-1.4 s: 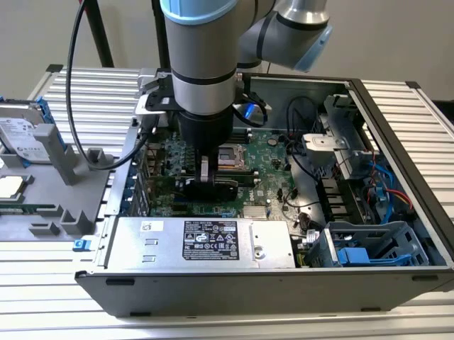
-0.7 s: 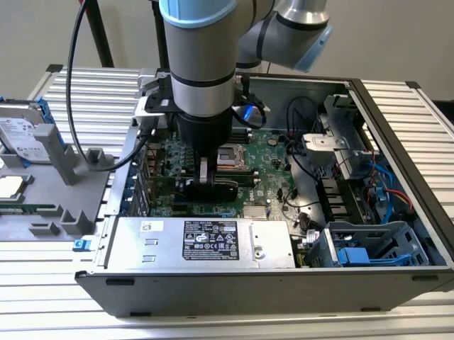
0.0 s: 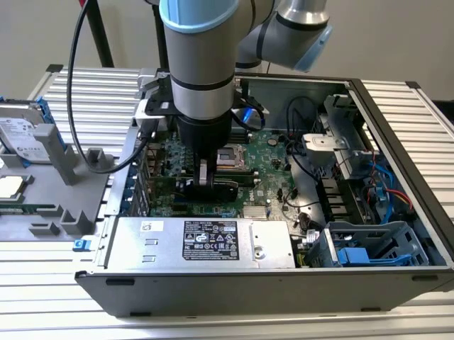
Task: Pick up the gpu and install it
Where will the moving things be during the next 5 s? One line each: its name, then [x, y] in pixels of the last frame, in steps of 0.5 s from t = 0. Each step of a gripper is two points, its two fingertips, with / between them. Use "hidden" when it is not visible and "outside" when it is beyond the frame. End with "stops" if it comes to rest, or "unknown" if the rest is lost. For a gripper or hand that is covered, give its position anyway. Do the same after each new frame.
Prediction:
gripper: [207, 199]/[207, 199] [207, 199]/[207, 199] [207, 199]/[207, 199] [207, 177]/[207, 215] [207, 173]/[207, 211] [208, 165]/[207, 204] [208, 168]/[207, 196] [208, 185]/[208, 185] stops

